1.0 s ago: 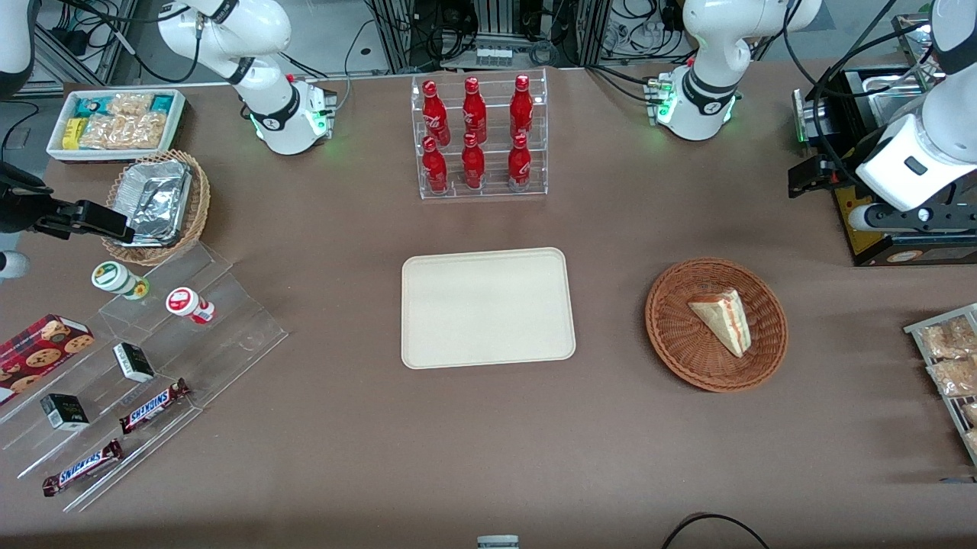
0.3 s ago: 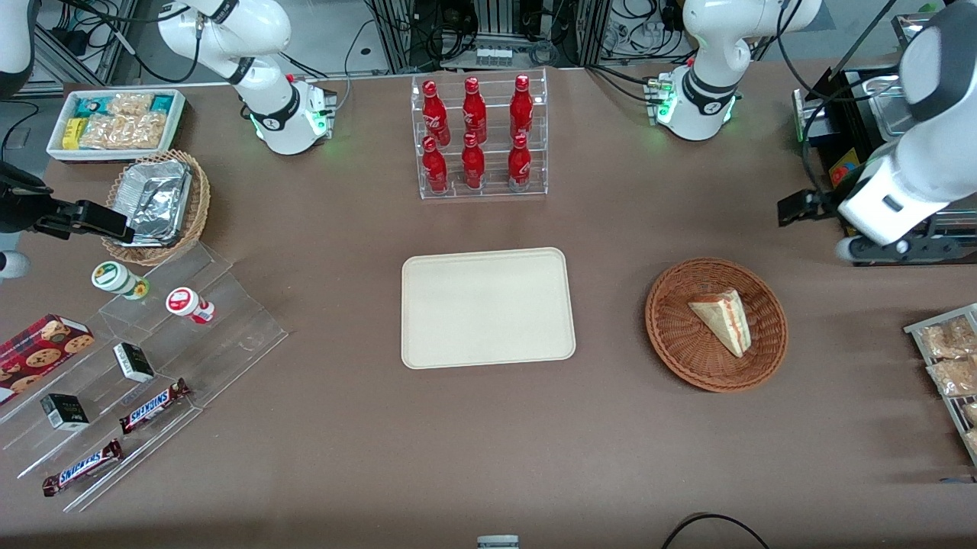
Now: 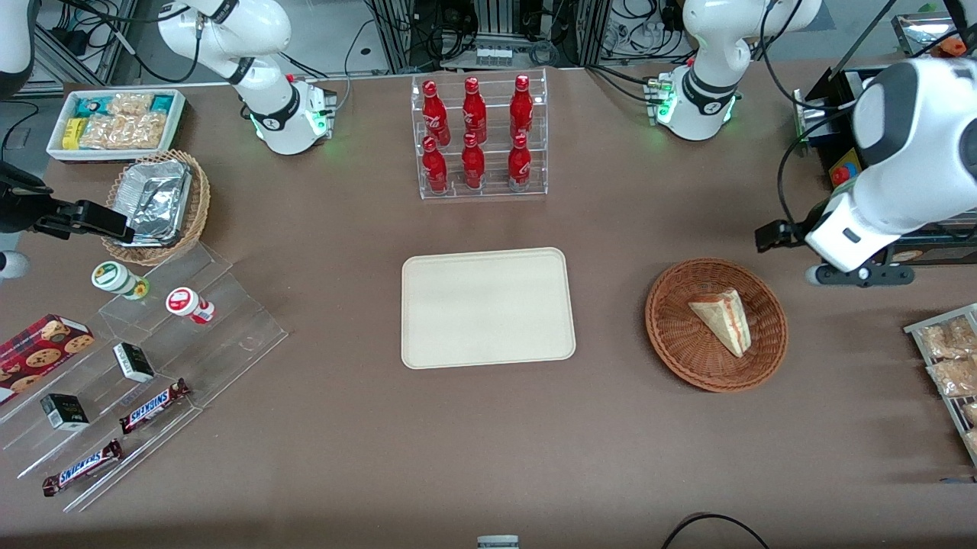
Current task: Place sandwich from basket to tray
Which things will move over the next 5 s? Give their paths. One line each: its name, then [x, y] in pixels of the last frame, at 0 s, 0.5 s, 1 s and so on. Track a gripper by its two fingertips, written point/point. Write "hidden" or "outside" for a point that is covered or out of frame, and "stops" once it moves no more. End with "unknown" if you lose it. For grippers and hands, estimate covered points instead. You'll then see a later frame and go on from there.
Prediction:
triangular sandwich: [725, 320] [725, 320] [725, 320] [725, 320] [725, 320] [716, 320] [668, 318] [620, 317] [557, 312] [505, 306] [490, 305]
gripper: [761, 248]/[814, 248] [733, 278]/[779, 278] [728, 304]/[768, 291] [725, 314]/[756, 290] [716, 322]/[744, 297] [714, 316]/[731, 301] [719, 306]/[729, 301] [642, 294]/[650, 293] [556, 291]/[564, 291] [502, 286]/[510, 285] [487, 288]/[494, 287]

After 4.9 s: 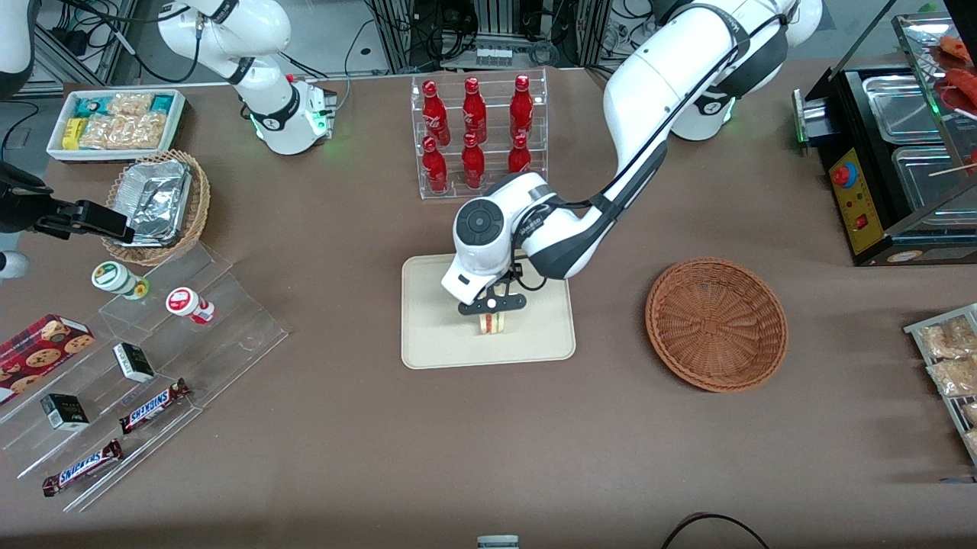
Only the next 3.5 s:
gripper: [487, 286]/[494, 285] [487, 292]/[494, 291] [476, 295]/[502, 290] [470, 295]/[513, 285] [528, 291]/[578, 286] [604, 293]/[656, 292] [681, 284]/[735, 285] [774, 225]/[834, 228]

